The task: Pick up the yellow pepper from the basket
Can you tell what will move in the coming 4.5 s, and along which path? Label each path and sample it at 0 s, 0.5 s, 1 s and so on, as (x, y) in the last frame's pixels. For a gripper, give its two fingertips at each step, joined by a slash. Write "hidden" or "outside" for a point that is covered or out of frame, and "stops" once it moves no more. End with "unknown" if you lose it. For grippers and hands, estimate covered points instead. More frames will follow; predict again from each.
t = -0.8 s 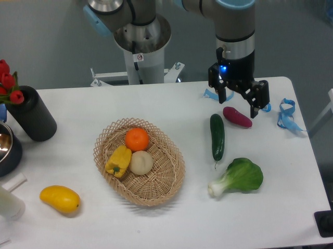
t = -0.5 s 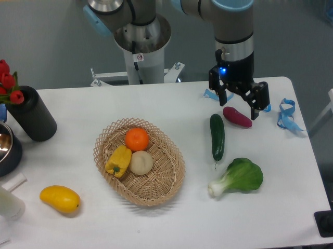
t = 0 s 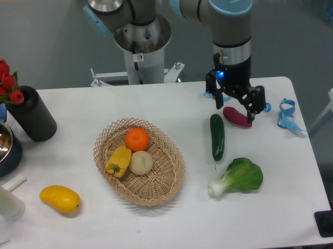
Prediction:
yellow bell pepper: (119, 161) (119, 161) (119, 161) (119, 161) (119, 161) (119, 161) (119, 161) (118, 162) (118, 164) (144, 170)
gripper: (251, 120)/(222, 108) (237, 130)/(205, 121) (207, 147)/(175, 139) (168, 159)/(139, 149) (143, 161)/(117, 148) (135, 164)/(110, 150) (134, 166)/(110, 152) (131, 168)/(110, 156) (123, 168)/(116, 163) (137, 174)/(129, 169)

